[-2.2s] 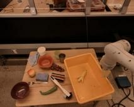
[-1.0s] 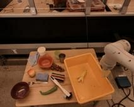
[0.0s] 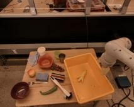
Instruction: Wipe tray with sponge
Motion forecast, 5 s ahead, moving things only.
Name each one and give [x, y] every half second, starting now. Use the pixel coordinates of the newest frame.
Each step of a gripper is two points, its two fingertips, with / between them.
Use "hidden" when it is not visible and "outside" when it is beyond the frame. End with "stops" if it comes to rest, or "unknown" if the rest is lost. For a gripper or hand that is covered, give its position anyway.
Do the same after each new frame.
robot's right gripper: [102, 74]/[98, 62] [86, 65]/[81, 54] [74, 65]/[70, 53] [74, 65]/[70, 53] [69, 67]/[66, 55] [54, 72]/[52, 60] [42, 79]/[43, 67] [41, 79]/[43, 67] [44, 78]/[45, 67] [45, 77]/[46, 67] [44, 80]/[45, 70]

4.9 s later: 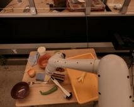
blue sponge: [42, 77] [42, 77] [41, 78] [40, 73] [46, 64] [51, 62] [51, 62] [61, 60] [75, 62] [86, 69] [86, 76]
robot's right gripper: [45, 80]/[46, 69] [43, 80]/[44, 71] [44, 77]/[44, 75] [42, 70]/[42, 69] [49, 61]/[49, 60] [54, 60]/[54, 59] [54, 60]/[54, 59] [63, 58]/[64, 57] [78, 59]/[79, 59] [90, 68]/[91, 67] [89, 77]/[89, 76]

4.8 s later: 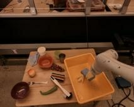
blue sponge: [88, 74] [84, 80] [82, 84] [85, 85] [88, 84] [85, 77] [77, 76] [80, 80] [88, 83] [94, 83] [89, 81]
yellow toy banana: [82, 77] [82, 77] [82, 76] [84, 76] [84, 74] [82, 72] [78, 69] [76, 69] [75, 70] [76, 70] [76, 71]
robot's right gripper: [91, 73]/[91, 73] [86, 82]/[86, 81] [85, 83]/[86, 82] [87, 86]/[87, 86] [91, 85]/[92, 84] [89, 77]/[90, 76] [79, 75]/[80, 75] [79, 80]/[80, 79] [92, 83]/[93, 83] [102, 82]/[103, 81] [98, 80]/[99, 79]

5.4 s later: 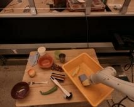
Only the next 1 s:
blue sponge: [84, 80] [79, 82] [86, 84]
robot's right gripper: [87, 80]/[88, 79] [81, 82]/[81, 81] [88, 84]/[89, 83]

